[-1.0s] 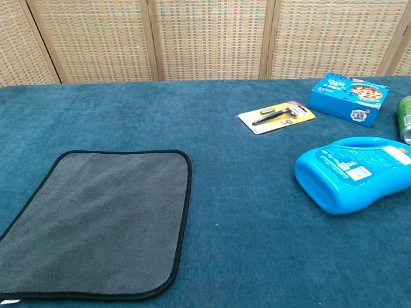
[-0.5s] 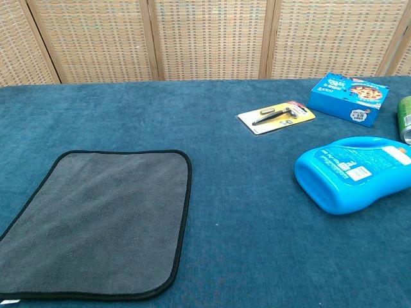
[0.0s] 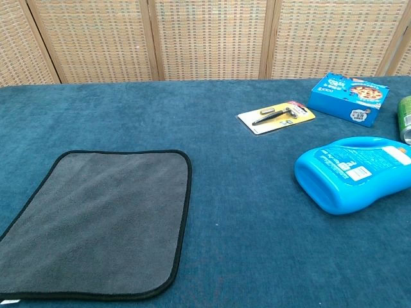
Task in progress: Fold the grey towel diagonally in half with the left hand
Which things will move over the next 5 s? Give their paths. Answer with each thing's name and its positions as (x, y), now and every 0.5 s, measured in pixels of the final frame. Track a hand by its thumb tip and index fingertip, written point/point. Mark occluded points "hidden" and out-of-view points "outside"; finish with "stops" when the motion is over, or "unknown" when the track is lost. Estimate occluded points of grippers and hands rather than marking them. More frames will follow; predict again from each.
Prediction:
grey towel with green underside: (98, 223) (98, 223) (98, 223) (98, 223) (98, 223) (98, 223) (98, 223) (98, 223) (98, 223) (100, 219) (111, 209)
left robot hand: outside outside outside (0, 256)/(5, 208) (0, 286)/(5, 242) (0, 287)/(11, 243) (0, 286)/(15, 245) (0, 282)/(11, 249) (0, 274)/(0, 257) (1, 250)/(1, 234) (16, 206)/(15, 191)

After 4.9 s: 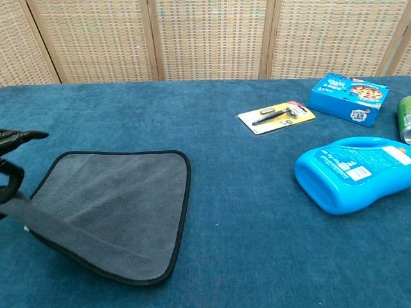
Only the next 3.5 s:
grey towel with green underside: (109, 210) (121, 201) (132, 200) (137, 199) (138, 198) stops
left robot hand: (3, 216)/(3, 200) (69, 168)/(66, 155) (114, 159)/(115, 148) (138, 157)/(140, 146) (141, 159)/(144, 148) (140, 162)/(164, 122) (116, 157)/(153, 90) (94, 152)/(130, 78)

